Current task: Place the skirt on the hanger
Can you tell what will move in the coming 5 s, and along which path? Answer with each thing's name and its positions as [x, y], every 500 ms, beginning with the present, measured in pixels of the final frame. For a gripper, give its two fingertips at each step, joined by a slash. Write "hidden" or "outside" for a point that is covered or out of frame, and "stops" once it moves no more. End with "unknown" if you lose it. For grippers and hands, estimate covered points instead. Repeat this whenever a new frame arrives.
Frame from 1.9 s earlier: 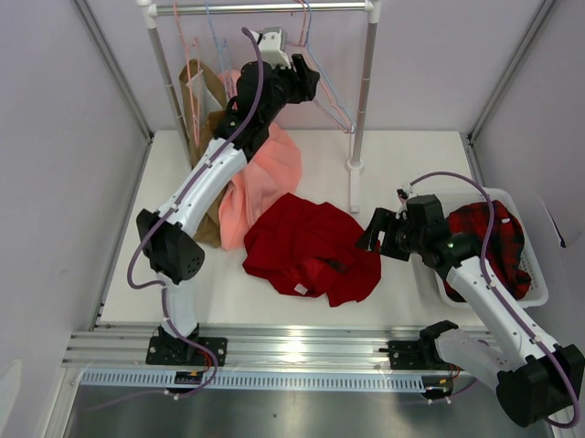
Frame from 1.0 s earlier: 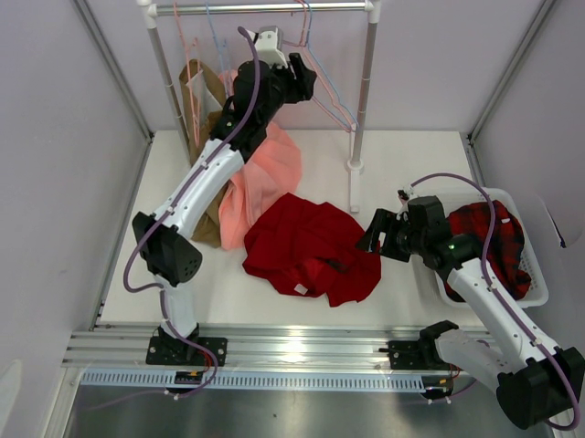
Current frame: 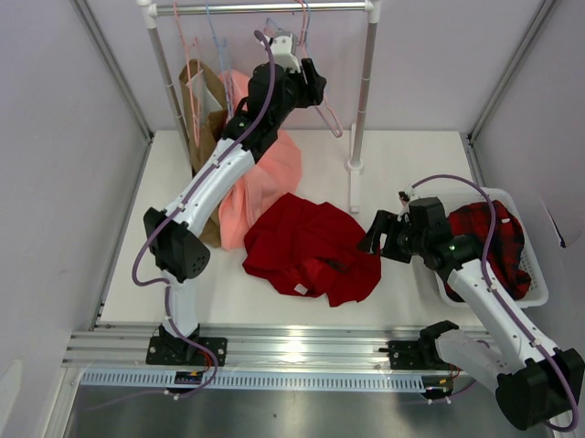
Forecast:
robot's left gripper: [306, 81]/[325, 81] [310, 87]/[319, 87] [307, 79]/[312, 79] [304, 75]/[308, 75] [303, 79]/[303, 79] [304, 83]/[305, 83] [293, 72]/[310, 74] [265, 55]/[283, 55] [274, 75]/[287, 75] [278, 80]/[290, 80] [288, 79]/[288, 79]
robot's right gripper: [358, 246]/[379, 252] [359, 248]/[380, 254] [358, 248]/[379, 253] [358, 248]/[379, 253] [358, 248]/[379, 253] [358, 249]/[379, 255] [358, 249]/[379, 254] [353, 233]/[374, 239] [339, 188]/[358, 192] [325, 150]/[342, 154] [324, 146]/[342, 151]

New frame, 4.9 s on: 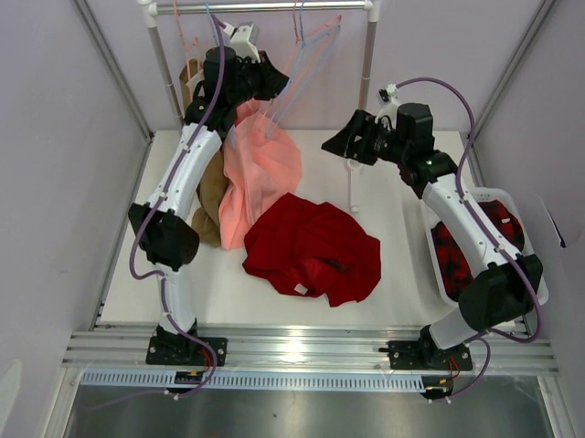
pink wire hanger: [296, 67] [294, 67] [266, 67] [251, 88] [239, 147] [246, 233] [258, 265] [262, 273] [264, 273] stops
robot's left gripper: [286, 80]/[288, 80] [288, 77]/[288, 77] [263, 59]/[263, 59] [245, 85]/[245, 85] [225, 156]/[225, 156] [231, 246]/[231, 246] [240, 284]/[240, 284] [244, 285]/[244, 285] [247, 284]/[247, 284] [250, 282]/[250, 282] [252, 280]/[252, 280]
robot's right gripper: [324, 145]/[341, 151] [332, 151]/[350, 154] [340, 169]/[360, 171] [348, 180]/[369, 181] [354, 195]/[376, 195] [348, 256]/[360, 256] [344, 274]/[353, 273] [340, 266]/[346, 266] [342, 268]/[348, 268] stops

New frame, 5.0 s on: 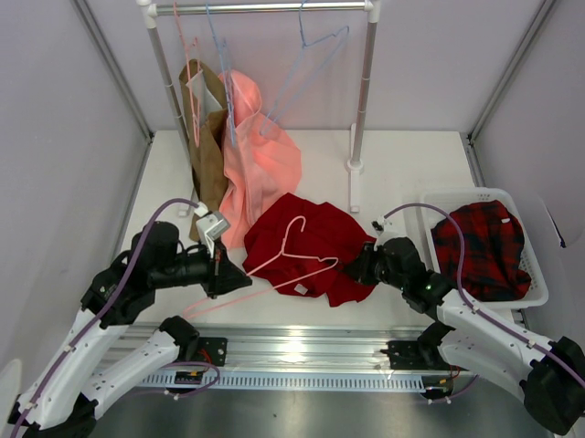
pink wire hanger: [268, 270] [270, 268] [270, 268] [271, 268] [273, 267] [280, 264] [287, 261] [296, 259] [311, 263] [319, 265] [323, 269]
red skirt: [313, 249] [313, 249] [313, 249] [313, 249] [313, 249] [313, 249] [314, 249] [316, 249] [320, 250] [324, 250] [326, 251]
robot's left gripper: [252, 280]/[252, 280] [255, 279]/[255, 279] [257, 278]/[257, 278] [257, 278]/[257, 278] [257, 277]/[257, 277] [258, 276]/[258, 276] [266, 269]/[266, 269] [283, 267]/[283, 267] [299, 269]/[299, 269] [301, 275]/[301, 275] [302, 277]/[302, 277]
robot's right gripper: [344, 268]/[346, 268] [344, 268]/[345, 268] [342, 266]/[344, 266] [340, 265]/[348, 265] [341, 264]/[344, 265] [340, 263]/[341, 263] [341, 262]/[342, 262] [343, 264]/[344, 264] [352, 270]/[353, 270] [349, 260]/[368, 260] [351, 261]/[375, 261]

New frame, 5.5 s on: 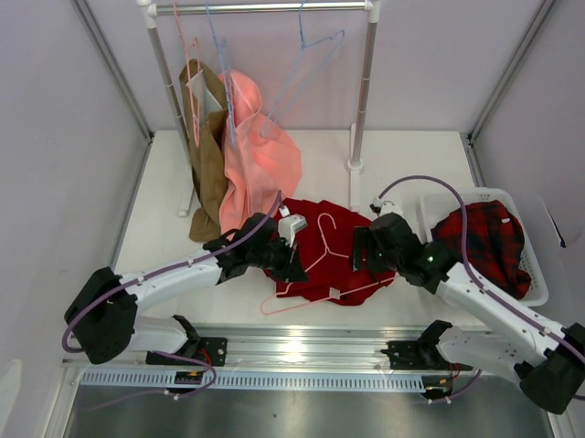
pink wire hanger: [327, 272] [334, 273] [337, 272] [338, 272] [339, 272] [339, 272] [341, 268] [342, 263] stops
robot's left gripper: [307, 279]/[307, 279] [313, 280]/[313, 280] [315, 280]/[315, 280] [316, 280]/[316, 280] [317, 280]/[317, 280] [305, 264]/[316, 272] [263, 255]/[280, 259] [257, 289]/[272, 290] [268, 298]/[285, 305] [269, 285]/[288, 293] [276, 288]/[298, 302]
robot's right gripper: [350, 259]/[375, 258] [330, 251]/[351, 248] [327, 250]/[338, 248] [328, 253]/[338, 251] [332, 253]/[337, 252] [335, 255]/[336, 255] [342, 247]/[343, 247] [346, 241]/[347, 241] [347, 239]/[348, 239] stops

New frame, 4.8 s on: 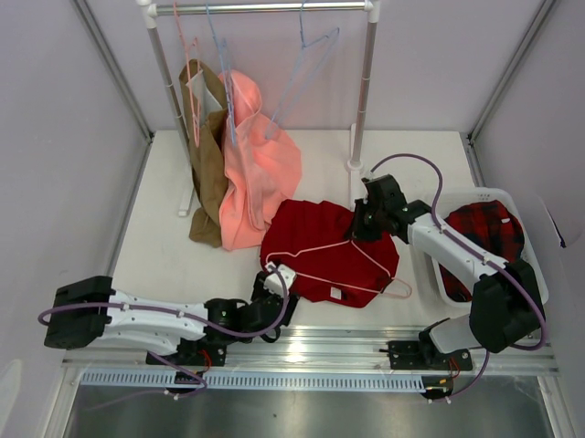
pink wire hanger: [342, 259] [342, 258] [342, 258] [340, 252] [339, 244] [340, 236] [340, 236] [340, 240] [339, 240] [339, 244] [339, 245]
robot's left gripper: [277, 287]/[296, 299] [271, 279]/[293, 290] [266, 274]/[283, 279] [272, 265]/[278, 267] [280, 261]/[280, 261] [302, 299]/[302, 299] [295, 291]/[295, 291] [279, 271]/[279, 271] [281, 264]/[281, 264] stops
robot's right gripper: [347, 237]/[348, 237] [347, 236]/[348, 236] [347, 236]/[348, 236] [346, 231]/[347, 231] [346, 222]/[346, 222] [346, 212]/[347, 212] [345, 214]/[346, 214] [346, 218]/[347, 218] [344, 216]/[345, 216] [345, 220]/[346, 220] [344, 222]/[345, 222]

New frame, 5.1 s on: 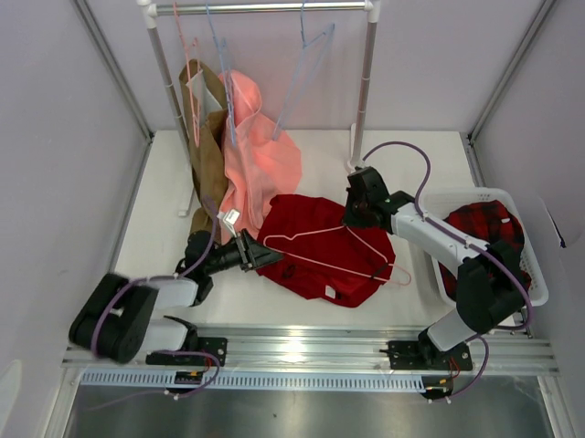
robot's left gripper: [279, 256]/[282, 255] [267, 259]/[276, 260] [277, 288]/[285, 292] [282, 285]/[293, 289] [286, 281]/[294, 284] [286, 276]/[291, 278] [285, 273]/[292, 275] [288, 272]/[289, 272] [289, 264]/[289, 264] [296, 273]/[296, 273] [290, 285]/[292, 286]

